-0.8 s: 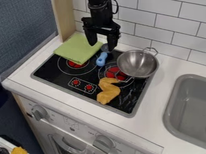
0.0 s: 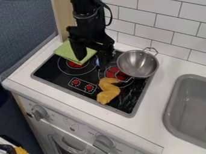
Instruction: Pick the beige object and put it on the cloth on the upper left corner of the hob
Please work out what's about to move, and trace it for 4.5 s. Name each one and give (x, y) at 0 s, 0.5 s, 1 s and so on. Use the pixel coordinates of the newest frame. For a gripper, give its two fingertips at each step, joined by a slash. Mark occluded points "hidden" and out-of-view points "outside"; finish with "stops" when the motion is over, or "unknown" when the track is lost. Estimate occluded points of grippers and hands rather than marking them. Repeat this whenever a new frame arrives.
beige toy chicken wing: (108, 91) (108, 91) (108, 91) (108, 91) (104, 82) (89, 59) (77, 42) (77, 41) (77, 46) (77, 46)
black robot gripper: (80, 60)/(103, 70) (82, 93)/(103, 107) (87, 102)/(107, 115) (92, 101)/(108, 110) (91, 92)/(105, 99) (80, 69)/(94, 73) (70, 53)/(84, 54) (70, 49)/(84, 50) (66, 46)/(86, 48) (70, 33)/(91, 36)

